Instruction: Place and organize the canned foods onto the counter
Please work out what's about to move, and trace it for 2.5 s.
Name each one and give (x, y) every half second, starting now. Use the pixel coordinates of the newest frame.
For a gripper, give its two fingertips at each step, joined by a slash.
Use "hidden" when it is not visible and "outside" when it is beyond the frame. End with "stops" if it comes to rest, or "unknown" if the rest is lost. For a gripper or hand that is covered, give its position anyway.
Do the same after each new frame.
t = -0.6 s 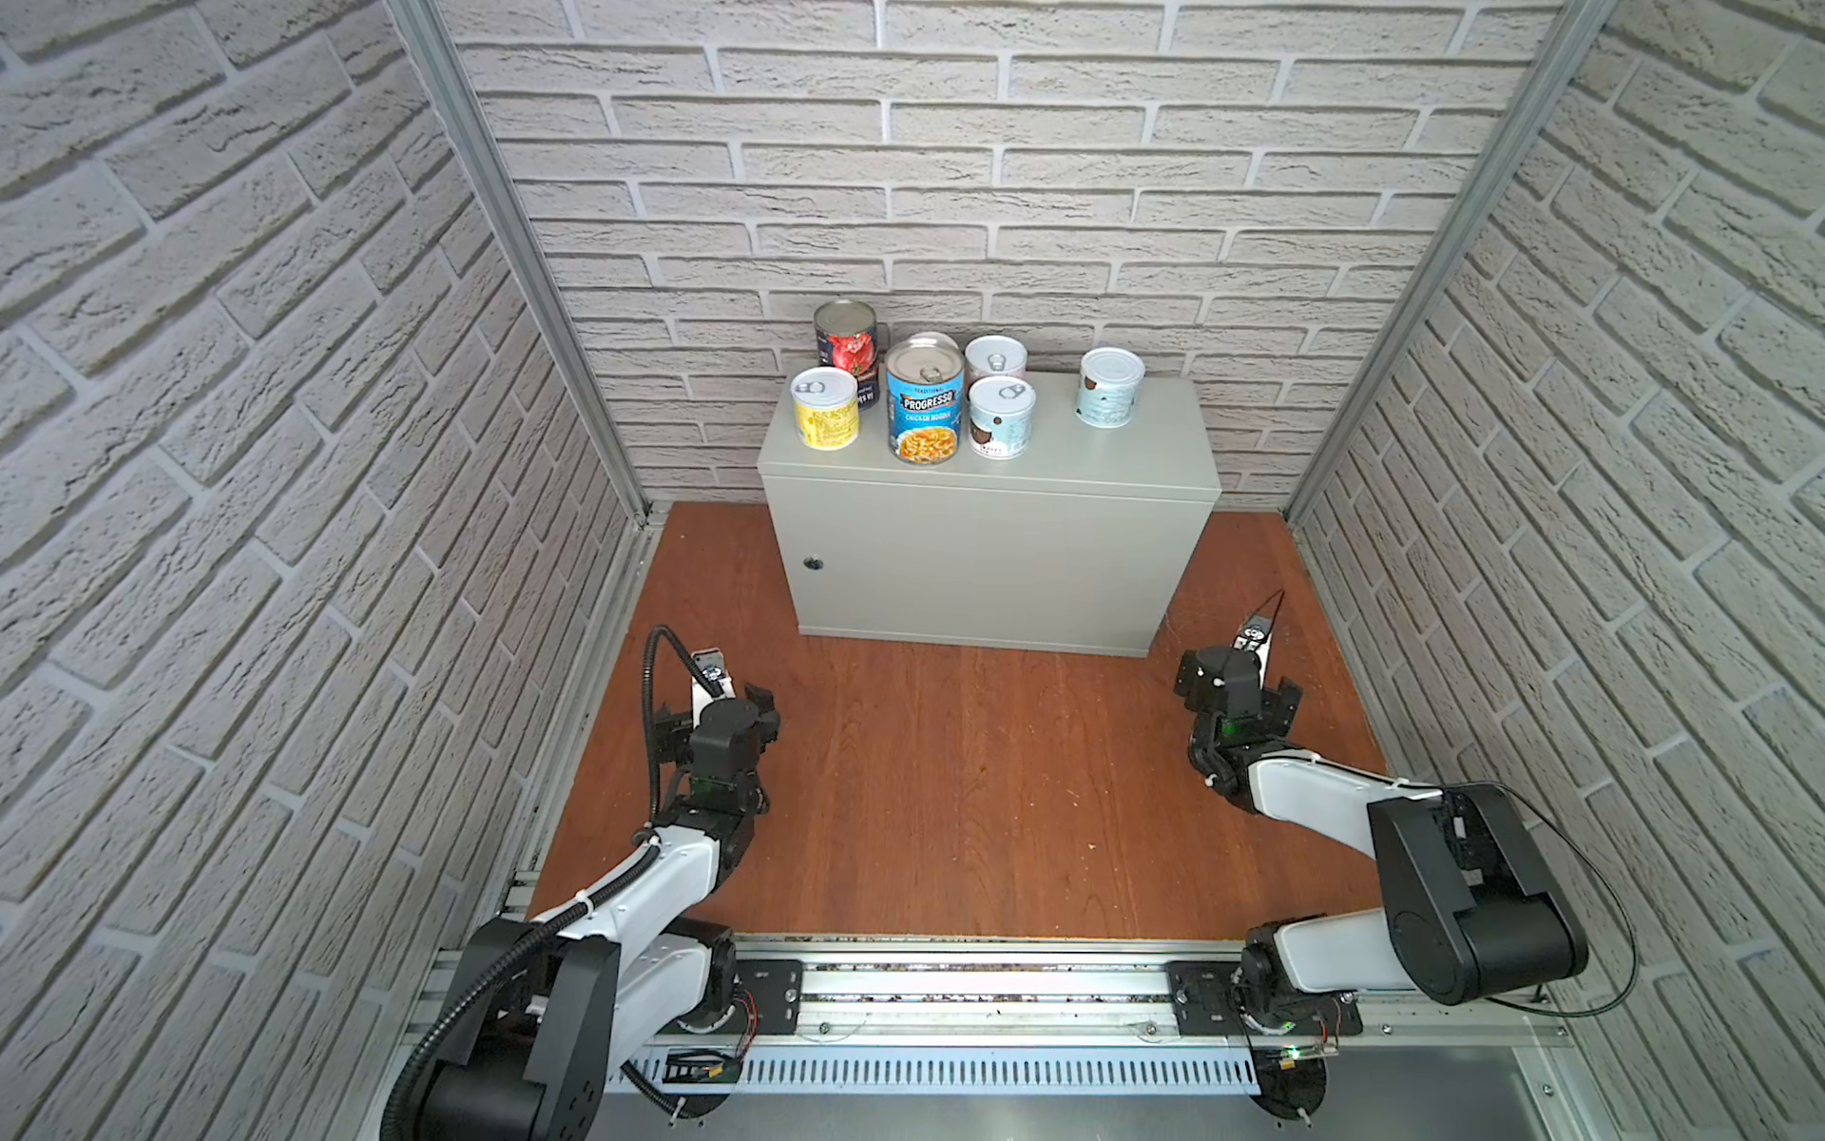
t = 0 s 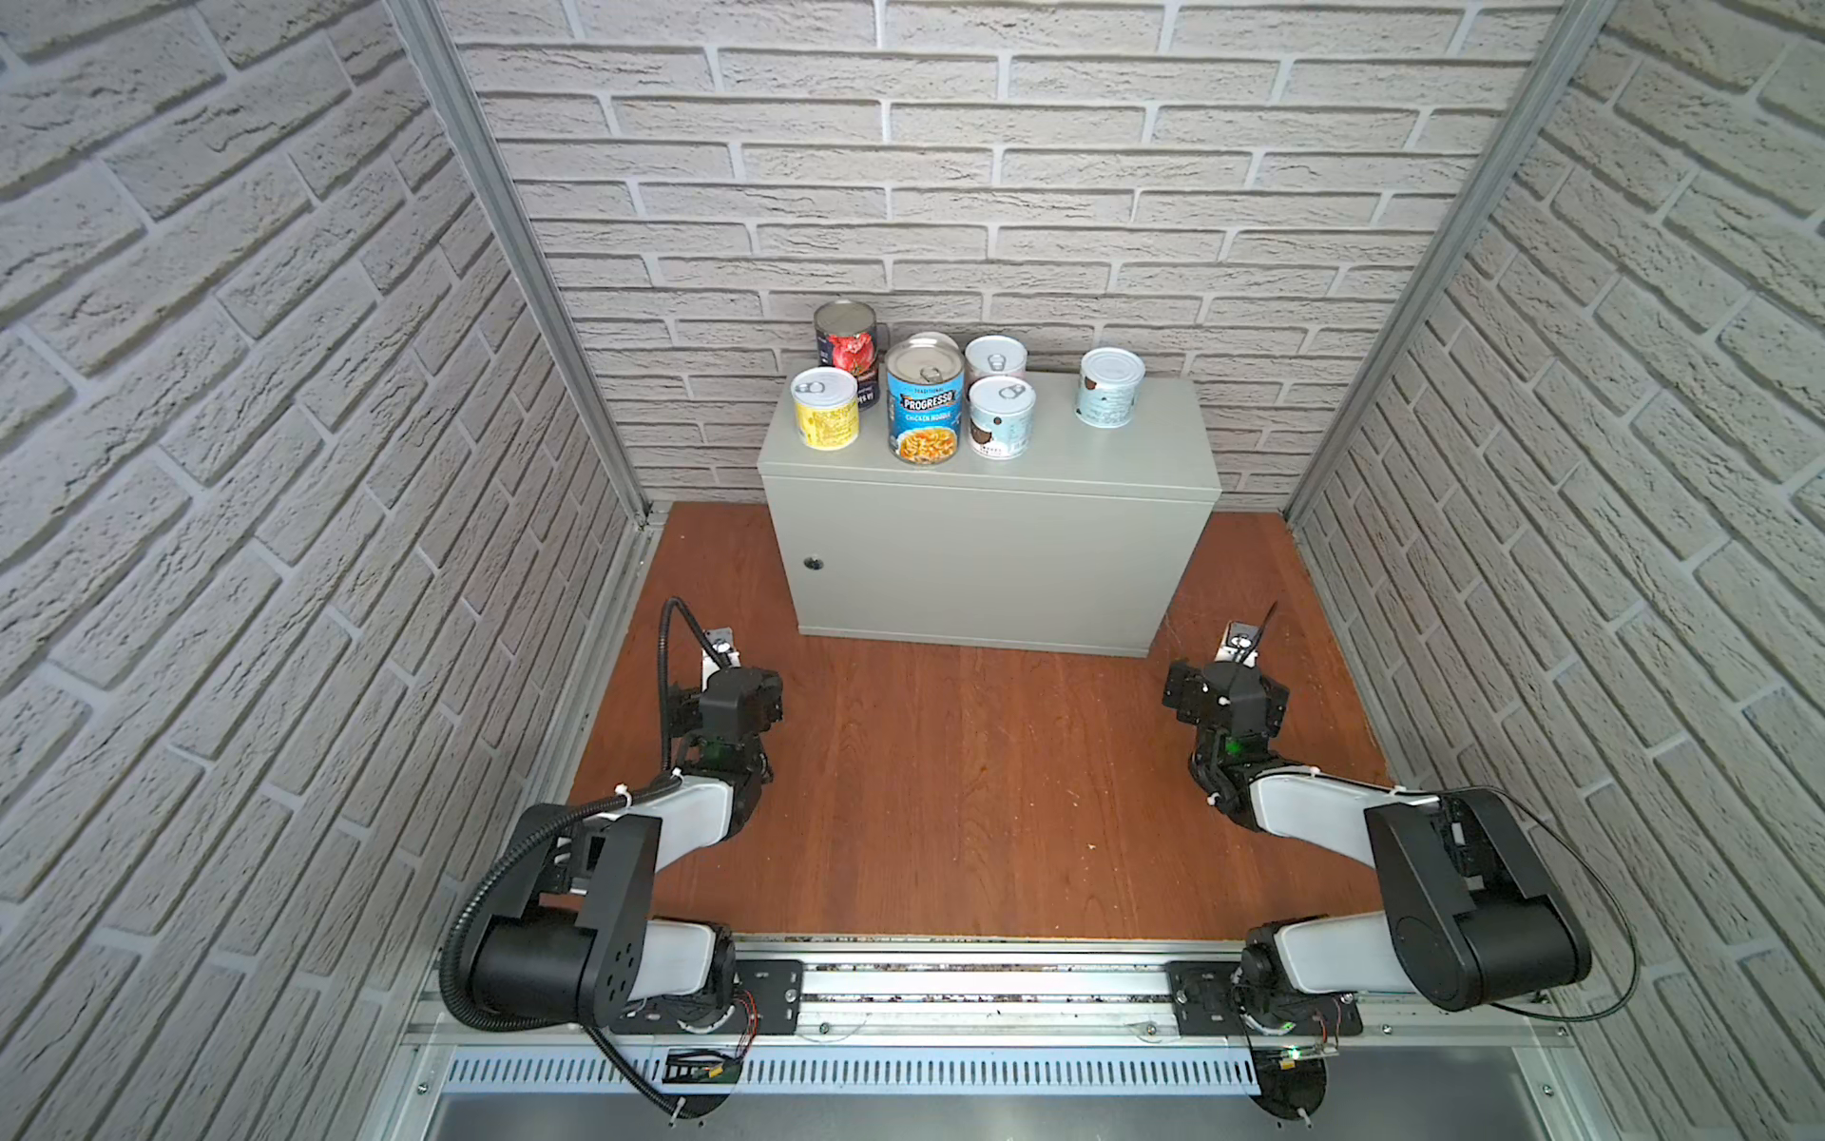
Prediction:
robot's right gripper: (1186, 662)/(1259, 678) (1185, 658)/(1258, 674) (1166, 652)/(1238, 660) (1142, 677)/(1212, 675) stops

